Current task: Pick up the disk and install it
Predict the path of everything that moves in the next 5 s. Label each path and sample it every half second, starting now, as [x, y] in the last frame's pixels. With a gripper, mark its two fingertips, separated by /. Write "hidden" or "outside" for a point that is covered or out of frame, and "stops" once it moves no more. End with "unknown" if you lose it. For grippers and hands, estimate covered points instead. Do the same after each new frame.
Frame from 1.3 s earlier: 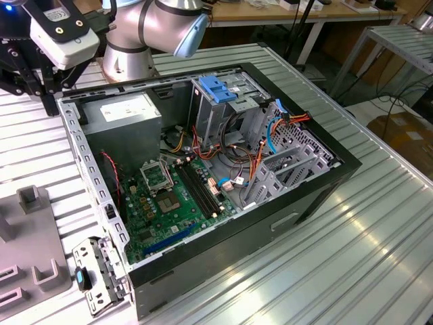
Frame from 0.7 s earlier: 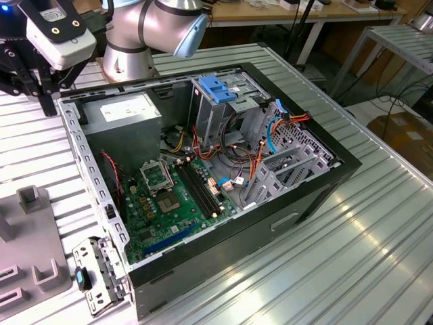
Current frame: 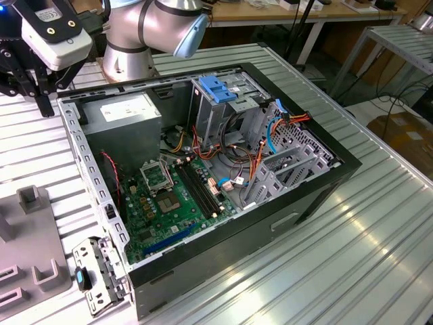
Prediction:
gripper: [52, 117]/[52, 117] [50, 117]/[50, 117] [48, 118]/[47, 118] [45, 118]/[45, 118] [43, 119]/[42, 119] [40, 119]/[40, 120] [37, 120]/[37, 120] [32, 121]/[31, 121] [23, 122]/[23, 122] [16, 122]/[15, 122] [5, 122]/[5, 122]

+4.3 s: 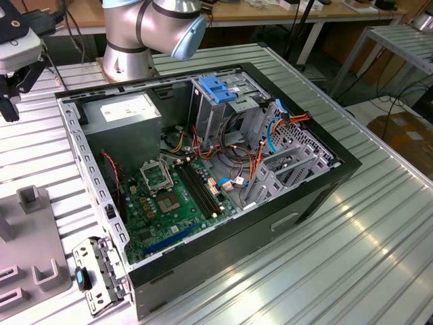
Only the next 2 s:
gripper: [18, 122]/[18, 122] [10, 121]/[10, 122] outside outside outside

